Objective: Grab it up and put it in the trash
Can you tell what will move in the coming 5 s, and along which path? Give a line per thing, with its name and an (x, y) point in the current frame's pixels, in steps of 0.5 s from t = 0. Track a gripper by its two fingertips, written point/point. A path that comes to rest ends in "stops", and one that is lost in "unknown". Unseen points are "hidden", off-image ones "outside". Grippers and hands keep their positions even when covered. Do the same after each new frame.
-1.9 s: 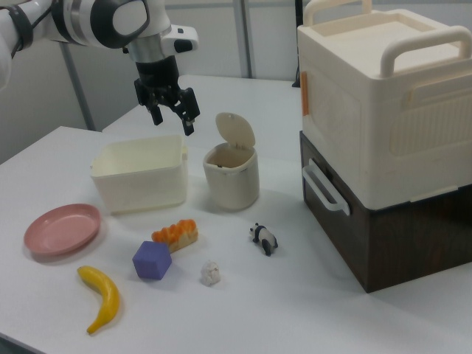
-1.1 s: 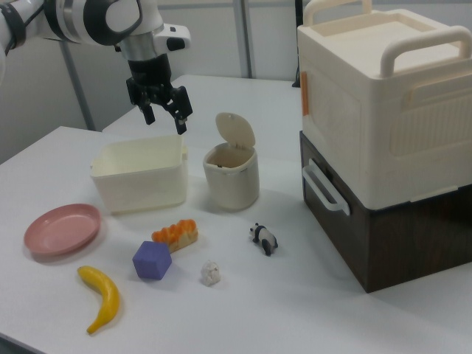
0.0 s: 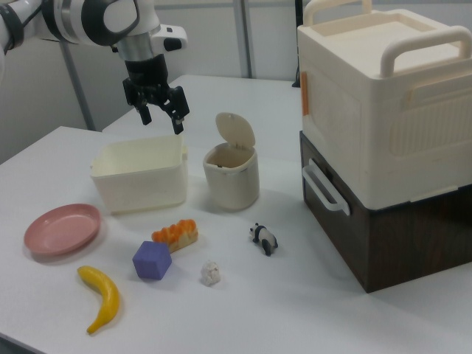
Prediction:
gripper: (179, 132)/(150, 124) (179, 133)/(149, 124) (176, 133)/(147, 125) (177, 142)/(148, 134) (196, 171)/(168, 162) (201, 200)/(172, 191) (208, 215)/(178, 205) (206, 240)/(176, 231) (213, 252)/(183, 241) (222, 261)/(192, 250) (222, 270)/(194, 258)

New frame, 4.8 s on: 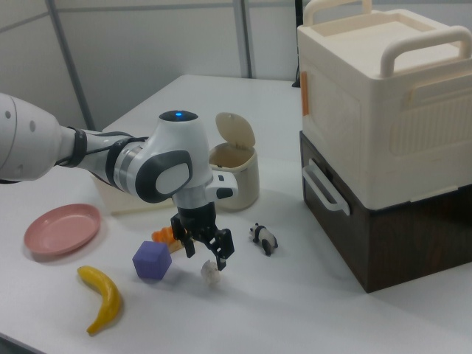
crumpled white paper ball: (210, 273) (210, 273) (211, 272) (213, 270) (215, 269) (219, 212) (211, 178) (211, 163) (216, 152) (217, 144) (218, 140)
gripper: (223, 268)/(194, 256) (222, 270)/(194, 259) (223, 276)/(199, 265) (220, 274)/(208, 269) (221, 267)/(215, 264) (230, 208)/(225, 206) (212, 171)/(209, 170) (216, 161)/(213, 160) (221, 153)/(218, 152) (219, 140)/(216, 139) (219, 136)/(217, 135)

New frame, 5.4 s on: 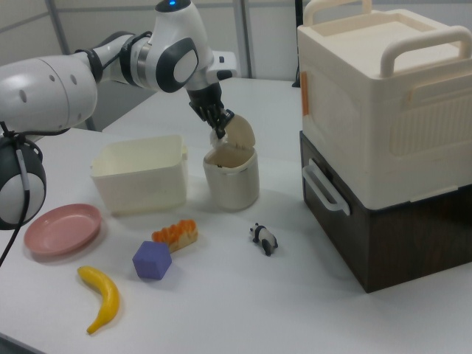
gripper: (222, 136)/(219, 135) (227, 146)/(225, 145) (236, 148)/(220, 140) (230, 135)/(210, 126) (217, 126)/(199, 120) (205, 124)/(186, 118) (192, 132)/(171, 127) (179, 129)/(158, 124) (174, 134)/(153, 128) (168, 131)/(144, 123) (169, 130)/(141, 120)

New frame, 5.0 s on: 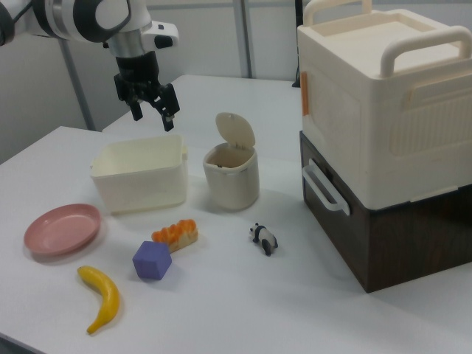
gripper: (169, 129)/(141, 120) (169, 129)/(141, 119) (169, 129)/(141, 119) (162, 126)/(133, 117) (154, 122)/(126, 112) (150, 122)/(121, 113) (150, 121)/(121, 112) (149, 116)/(120, 107) (150, 115)/(121, 107) (147, 112)/(118, 104) (147, 112)/(118, 104)

